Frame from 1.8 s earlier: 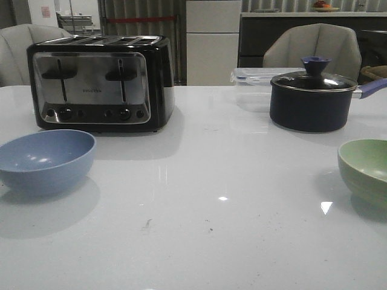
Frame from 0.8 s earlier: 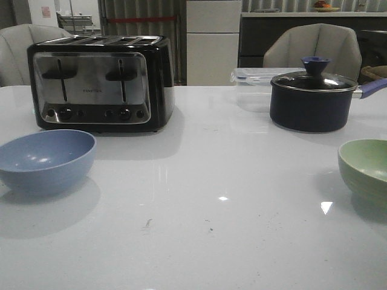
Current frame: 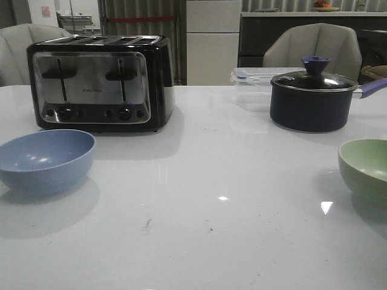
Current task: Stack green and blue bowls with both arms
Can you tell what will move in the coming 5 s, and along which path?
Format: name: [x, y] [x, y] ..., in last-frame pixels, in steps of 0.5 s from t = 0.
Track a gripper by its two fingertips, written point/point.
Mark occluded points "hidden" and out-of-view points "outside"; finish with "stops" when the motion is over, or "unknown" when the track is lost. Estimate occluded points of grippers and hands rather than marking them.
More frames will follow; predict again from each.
green bowl: [380, 172] [380, 172] [380, 172] [381, 172] [339, 176] [268, 183] [197, 190] [190, 192] stops
robot's right gripper: outside outside outside outside outside [261, 141]/[272, 141] [228, 184]/[241, 183] [220, 124]/[249, 122] [313, 112]/[345, 105] outside outside

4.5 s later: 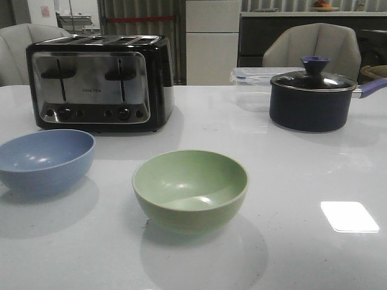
blue bowl: [45, 161] [45, 161] [45, 161] [47, 155] [58, 119] [110, 79] [188, 74] [189, 143] [185, 175] stops
robot's left gripper: outside outside outside outside/[23, 169] [4, 156]/[13, 157] [65, 59]/[73, 60] [150, 52]/[158, 52] [153, 136]/[160, 138] [151, 160]/[158, 163] [149, 148]/[170, 154] [96, 37]/[121, 39]

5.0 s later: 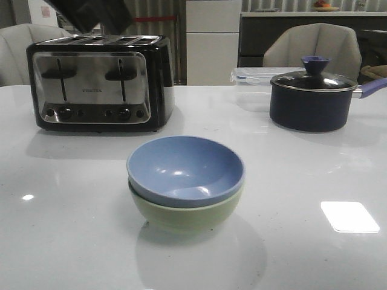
robot's left gripper: [94, 36]/[118, 39] outside outside outside outside outside outside outside outside stops

